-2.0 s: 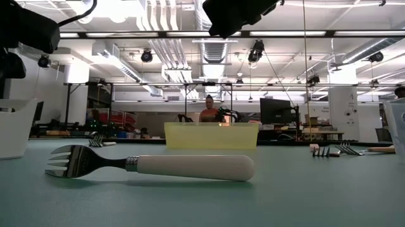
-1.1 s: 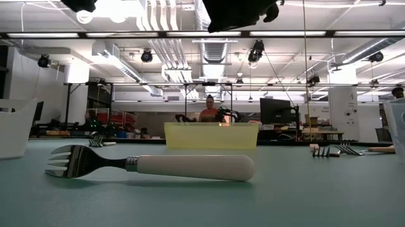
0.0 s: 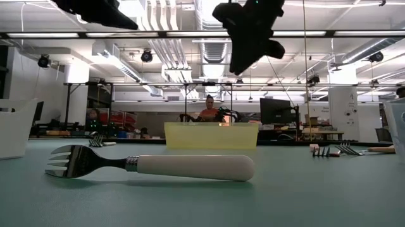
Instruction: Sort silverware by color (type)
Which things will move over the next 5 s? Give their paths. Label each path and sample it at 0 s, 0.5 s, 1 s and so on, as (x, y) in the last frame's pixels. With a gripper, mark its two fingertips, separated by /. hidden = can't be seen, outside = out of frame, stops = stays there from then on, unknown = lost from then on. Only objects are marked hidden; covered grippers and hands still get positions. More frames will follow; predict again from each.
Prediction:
fork with light wooden handle: (318, 150) (318, 150) (318, 150) (318, 150) (318, 150) (318, 150) (318, 150) (323, 149) (313, 140) (288, 108) (257, 95)
fork with red handle: (337, 151) (337, 151) (337, 151) (337, 151) (337, 151) (337, 151) (338, 151) (341, 151) (346, 151) stops
robot's left gripper: (136, 28)/(132, 27) (141, 42)/(138, 42) (142, 40)/(141, 41) (142, 44)/(142, 45) (141, 46)/(140, 47) stops
robot's right gripper: (233, 72)/(237, 74) (273, 88)/(277, 89) (295, 103)/(299, 103) (313, 121)/(317, 121) (311, 133)/(326, 133) (311, 149)/(326, 148) (303, 153)/(315, 153) (305, 153)/(310, 153) (297, 139)/(302, 140) (272, 100)/(275, 101) (245, 91)/(247, 92)

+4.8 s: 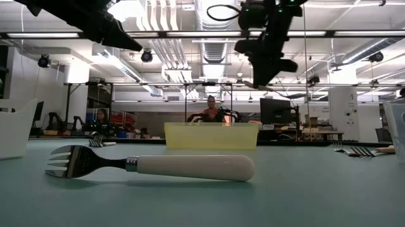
fork with light wooden handle: (274, 91) (238, 100) (221, 109) (208, 108) (206, 117) (208, 127) (209, 129) (210, 134) (210, 138) (211, 143) hidden
robot's left gripper: (140, 48)/(140, 49) (140, 48)/(140, 49) (133, 33)/(133, 32) (128, 28)/(129, 27) stops
robot's right gripper: (256, 88)/(259, 89) (230, 97)/(232, 97) (213, 107)/(214, 107) (201, 105)/(202, 105) (198, 112)/(198, 113) (200, 127)/(201, 127) (197, 128)/(198, 127) (195, 127)/(197, 127) (205, 137)/(205, 137) (207, 140)/(208, 140) (201, 130)/(201, 130)

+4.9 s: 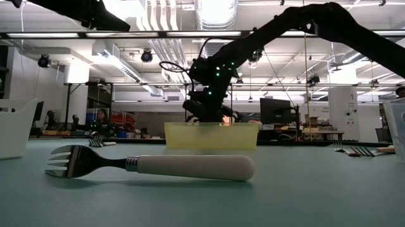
robot's left gripper: (128, 29)/(129, 28) (129, 31)/(129, 29) (131, 44)/(133, 40) (141, 43)/(142, 36) (151, 35)/(148, 24) (161, 34)/(156, 22) (164, 68)/(157, 60) (150, 94)/(133, 79) (119, 128)/(104, 120) (104, 148)/(86, 145) (101, 169)/(92, 170)
robot's right gripper: (201, 132)/(201, 132) (199, 109)/(199, 109) (202, 71)/(202, 71) (215, 61)/(215, 61) (219, 61)/(219, 61) (222, 41)/(222, 41) (226, 28)/(226, 28) outside (224, 3)/(224, 3) stops

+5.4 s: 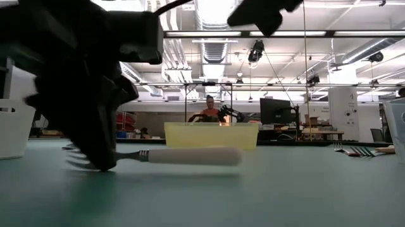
fork with white handle: (155, 156) (184, 64) (185, 54) (189, 41) (189, 56) (184, 80) (194, 76) (198, 74) (202, 72) (215, 72) (253, 66)
robot's left gripper: (114, 162)/(114, 162) (161, 70)/(161, 70) (165, 57)/(165, 57) (169, 47)/(170, 47) (170, 59)/(170, 59) (160, 78)/(160, 78) (173, 76)/(173, 76) (178, 73)/(178, 73) (181, 72)/(181, 72) (181, 66)/(180, 70) (167, 35)/(163, 38)
robot's right gripper: (229, 25)/(229, 25) (232, 59)/(232, 59) (222, 39)/(222, 40) (225, 38)/(225, 38) (224, 37)/(228, 43) (237, 33)/(238, 37) (239, 71)/(238, 66) (233, 80)/(232, 75) (233, 79)/(233, 78) (247, 81)/(246, 80) (276, 68)/(275, 67)

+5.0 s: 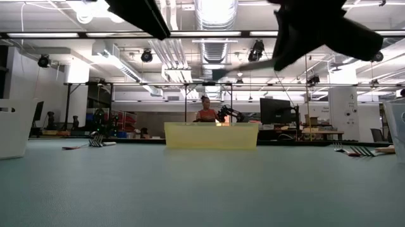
fork with white handle: (253, 66) (236, 25) (219, 15) (212, 17) (211, 21) (211, 28) (210, 26) (212, 21) (213, 31) (207, 36) (166, 26)
robot's left gripper: (167, 35)/(163, 38) outside (195, 0)/outside (217, 18)/(215, 2) (231, 12)/outside (241, 11)/(240, 8) (239, 16)/(239, 15) (239, 17)/(239, 16) (241, 13)/(240, 12) (226, 47)/(226, 46) (191, 26)/(191, 25)
robot's right gripper: (276, 68)/(275, 67) (264, 15)/(263, 14) outside outside (238, 2)/(237, 1) (239, 3)/(237, 1) (238, 9)/(234, 2) (238, 6)/outside (236, 15)/(230, 3) outside outside

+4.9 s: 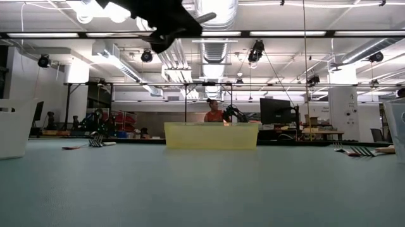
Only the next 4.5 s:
fork with white handle: (178, 29) (120, 16) (75, 14) (28, 21) (3, 58) (2, 85) (2, 103) (1, 89) hidden hidden
robot's left gripper: (200, 31)/(200, 31) (139, 23)/(139, 22) (86, 9)/(87, 7) outside outside outside outside outside outside outside
robot's right gripper: outside (270, 9)/(272, 7) (265, 25)/(267, 23) stops

